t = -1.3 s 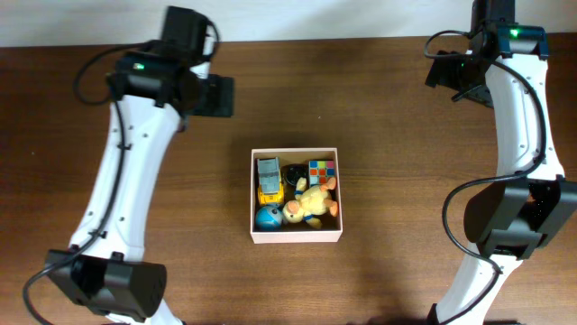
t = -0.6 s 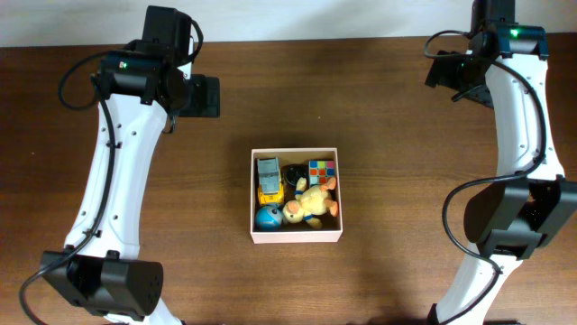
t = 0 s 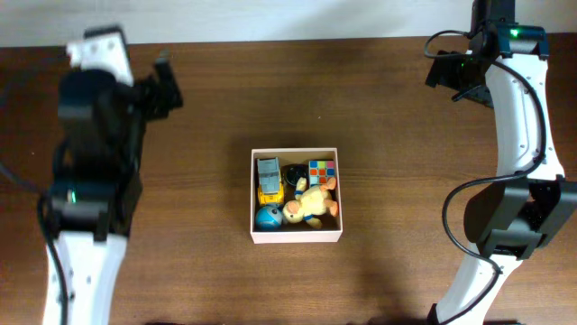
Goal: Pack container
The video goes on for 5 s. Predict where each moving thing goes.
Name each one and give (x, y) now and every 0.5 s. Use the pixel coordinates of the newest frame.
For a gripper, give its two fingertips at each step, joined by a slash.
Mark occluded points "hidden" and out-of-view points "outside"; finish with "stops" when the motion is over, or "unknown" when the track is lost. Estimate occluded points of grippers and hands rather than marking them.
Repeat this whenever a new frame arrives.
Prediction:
robot's left gripper: (103, 71)/(162, 60) (114, 162)/(166, 152) (133, 199)/(179, 191) (138, 212)/(184, 203) stops
robot's right gripper: (434, 82)/(477, 97) (434, 82)/(477, 97) (434, 82)/(477, 97) (434, 82)/(477, 97) (434, 82)/(477, 97) (434, 82)/(477, 97) (386, 66)/(434, 66) (383, 85)/(436, 68) (388, 172)/(435, 154) (380, 205)/(425, 188) (378, 214)/(421, 197)

